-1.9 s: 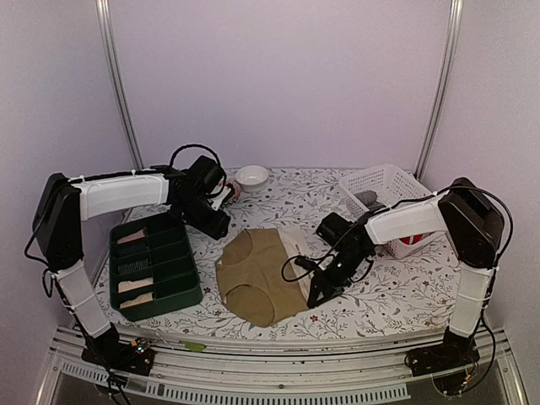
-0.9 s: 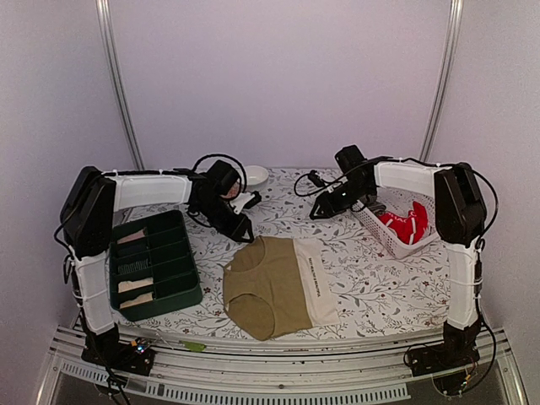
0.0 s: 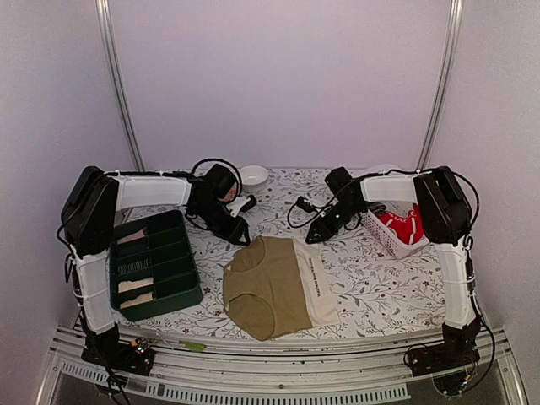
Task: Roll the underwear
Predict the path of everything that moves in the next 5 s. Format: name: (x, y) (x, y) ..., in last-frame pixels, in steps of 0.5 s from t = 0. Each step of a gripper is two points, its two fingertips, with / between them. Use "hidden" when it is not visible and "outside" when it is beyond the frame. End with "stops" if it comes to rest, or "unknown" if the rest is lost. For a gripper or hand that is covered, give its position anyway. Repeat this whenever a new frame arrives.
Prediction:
khaki underwear with cream waistband: (280, 285) (280, 285) (280, 285) (281, 284) (279, 275) (281, 271) (282, 267) (280, 280) (281, 286) (282, 290) (282, 292)
robot's left gripper: (239, 240)/(248, 243) (237, 241)/(246, 245) (246, 241)/(252, 244) (249, 243)/(253, 247) (260, 230)/(260, 230) (258, 222)/(258, 223) (260, 225)/(260, 225) (247, 249)/(248, 249) (247, 276)/(247, 276) (245, 291)/(245, 291) (245, 300)/(246, 300)
robot's right gripper: (308, 242)/(311, 239) (308, 241)/(308, 241) (312, 239)/(312, 239) (314, 239)/(314, 239) (319, 235)/(319, 235) (325, 224)/(325, 224) (323, 221)/(324, 221) (320, 251)/(321, 251) (319, 283)/(319, 283) (326, 292)/(326, 292) (326, 297)/(326, 297)

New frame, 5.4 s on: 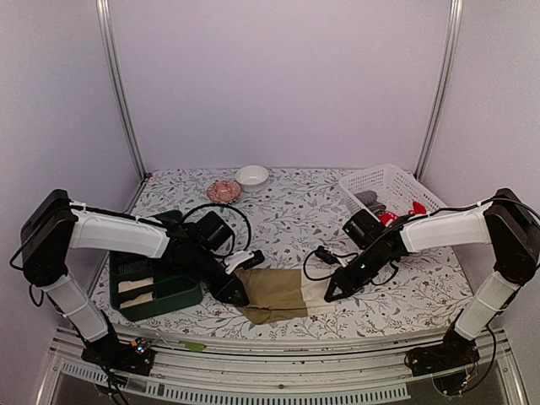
khaki underwear with cream waistband: (282, 294) (282, 294) (282, 294) (282, 294) (282, 294) (282, 294) (282, 294) (282, 294) (281, 280) (280, 269) (280, 269)
robot's left gripper: (246, 301)/(248, 304) (255, 291)/(259, 299) (256, 303)/(260, 309) (242, 256)/(249, 262) (230, 257)/(238, 262) (227, 261)/(236, 266) (226, 267)/(231, 271) (227, 271)/(227, 271) (226, 256)/(226, 256) (226, 237)/(235, 242) (257, 268)/(261, 273)
robot's right gripper: (326, 299)/(329, 298) (321, 292)/(325, 290) (328, 309)/(331, 308) (318, 266)/(325, 265) (317, 263)/(323, 259) (318, 269)/(323, 266) (318, 271)/(320, 269) (319, 272)/(320, 272) (326, 264)/(327, 264) (320, 247)/(327, 243) (318, 266)/(322, 265)

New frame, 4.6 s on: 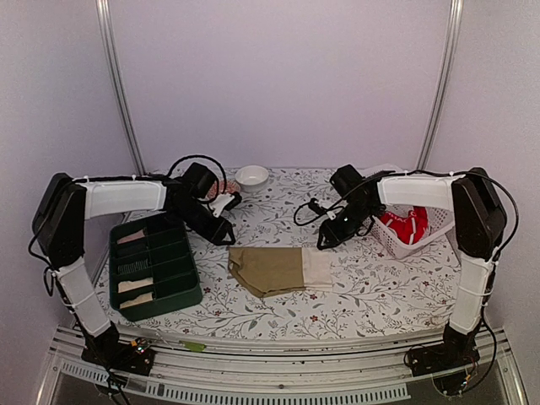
robot's left gripper: (225, 237)/(235, 243) (262, 272)/(265, 277) (265, 293)/(267, 296) (251, 293)/(254, 300) (257, 275)/(260, 293) (270, 284)/(272, 298) (271, 297)/(271, 299) (271, 298)/(271, 299) (266, 300)/(266, 300) (266, 297)/(266, 297) (272, 265)/(272, 265)
robot's right gripper: (319, 247)/(327, 243) (317, 274)/(320, 273) (321, 292)/(323, 291) (321, 297)/(328, 293) (327, 278)/(332, 265) (328, 296)/(332, 283) (327, 304)/(329, 292) (324, 300)/(326, 291) (320, 297)/(320, 297) (322, 298)/(322, 298) (324, 275)/(324, 274)

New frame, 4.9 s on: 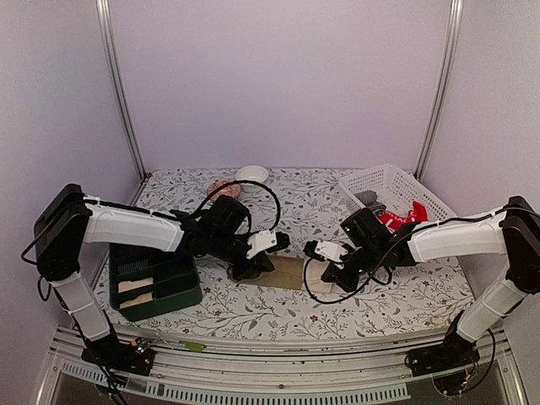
khaki underwear with cream waistband: (282, 273) (281, 270) (281, 269) (282, 266) (282, 266) (282, 266) (282, 266) (282, 266) (282, 266) (284, 265) (289, 261)
robot's left gripper: (272, 268)/(272, 268) (275, 255)/(275, 256) (276, 255)/(276, 255) (275, 249)/(276, 251) (256, 227)/(261, 235) (238, 259)/(243, 264) (238, 274)/(242, 277) (236, 280)/(238, 282) (234, 278)/(236, 279) (238, 262)/(239, 263) (249, 243)/(250, 243)
robot's right gripper: (324, 278)/(324, 277) (322, 264)/(322, 264) (323, 261)/(323, 260) (326, 259)/(327, 258) (322, 244)/(328, 236) (320, 249)/(326, 245) (319, 253)/(327, 251) (317, 260)/(325, 258) (320, 269)/(325, 268) (323, 281)/(328, 282) (324, 280)/(332, 282)

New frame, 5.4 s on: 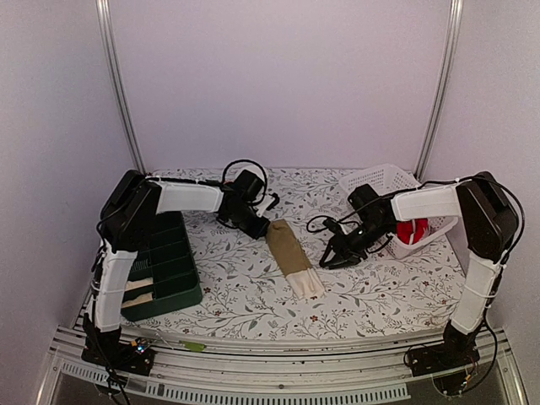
khaki underwear with cream waistband: (293, 258) (293, 258) (290, 269) (291, 271) (291, 272) (291, 272) (291, 272) (291, 272) (291, 275) (291, 270) (290, 265)
robot's left gripper: (262, 233)/(264, 234) (241, 224)/(246, 227) (230, 235)/(235, 238) (248, 267)/(251, 276) (259, 275)/(261, 284) (273, 298)/(273, 309) (289, 305)/(289, 316) (290, 313)/(290, 313) (287, 313)/(287, 313) (294, 284)/(294, 284) (287, 277)/(287, 277)
robot's right gripper: (321, 265)/(330, 267) (315, 278)/(319, 279) (306, 297)/(307, 298) (299, 272)/(305, 275) (307, 290)/(313, 292) (294, 285)/(297, 286) (297, 296)/(299, 297) (306, 275)/(313, 276) (324, 234)/(337, 232) (329, 249)/(339, 241) (320, 269)/(326, 262)

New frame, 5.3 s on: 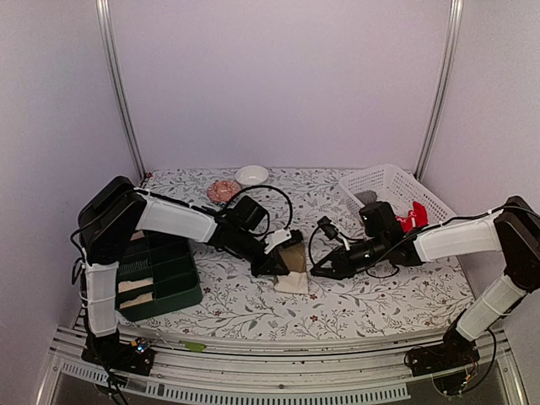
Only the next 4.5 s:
khaki underwear with cream waistband: (290, 262) (290, 263) (290, 264) (290, 265) (290, 265) (290, 265) (289, 272) (288, 283) stops
robot's left gripper: (287, 272)/(287, 272) (270, 238)/(281, 260) (257, 223)/(272, 252) (281, 284)/(282, 303) (289, 284)/(288, 298) (287, 286)/(286, 297) (287, 300)/(287, 301) (282, 311)/(282, 312) stops
robot's right gripper: (311, 272)/(315, 269) (304, 272)/(307, 269) (294, 274)/(295, 273) (289, 284)/(289, 284) (288, 284)/(288, 284) (286, 284)/(286, 284) (299, 259)/(303, 258) (317, 286)/(321, 280) (293, 313)/(296, 300) (288, 314)/(289, 307)

